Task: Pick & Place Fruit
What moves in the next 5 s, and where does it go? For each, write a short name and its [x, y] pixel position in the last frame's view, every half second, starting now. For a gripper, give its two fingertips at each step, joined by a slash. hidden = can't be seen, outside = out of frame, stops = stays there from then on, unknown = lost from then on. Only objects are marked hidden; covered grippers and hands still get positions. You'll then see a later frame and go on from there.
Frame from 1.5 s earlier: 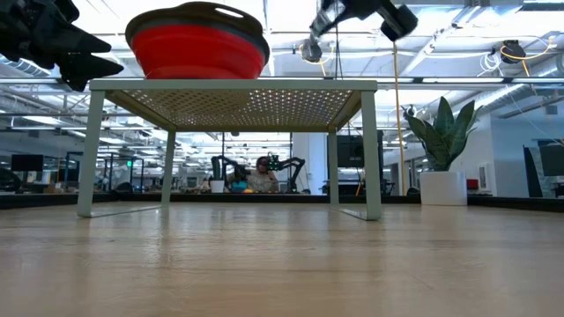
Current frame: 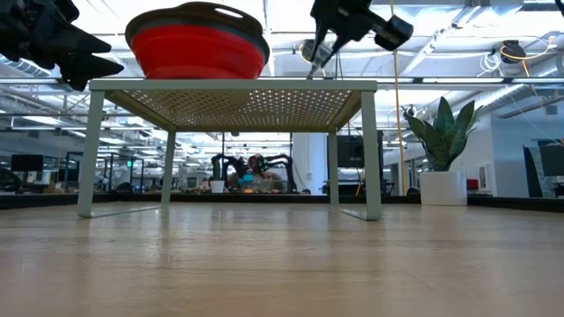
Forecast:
grey knife: [317, 65] [308, 76] [307, 97] [306, 102] stops
robot's left gripper: [123, 67]/[109, 48] [123, 66]/[109, 48] [123, 67]/[109, 48] [123, 66]/[109, 48] [123, 66]/[109, 48] [123, 66]/[109, 48] [123, 65]/[109, 47] [120, 56]/[100, 35] [123, 60]/[107, 40] [123, 61]/[108, 40] [121, 49]/[100, 29]
robot's right gripper: [321, 59]/[326, 61] [311, 75]/[316, 77] [317, 80]/[323, 82] [316, 80]/[322, 82] [315, 81]/[323, 84] [311, 79]/[326, 85] [326, 56]/[330, 58] [341, 33]/[341, 33] [366, 19]/[366, 19] [420, 28]/[420, 28] [443, 10]/[442, 11]

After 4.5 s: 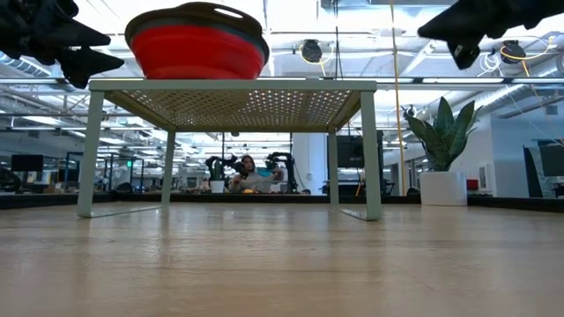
robot's left gripper: [123, 61]/[108, 40] [121, 49]/[100, 29] [135, 79]/[115, 59] [135, 90]/[114, 70] [124, 84]/[94, 59] [139, 93]/[122, 76] stops
robot's right gripper: [420, 28]/[420, 28] [443, 10]/[442, 11] [446, 29]/[445, 30] [443, 63]/[443, 63] [443, 85]/[443, 85] stops

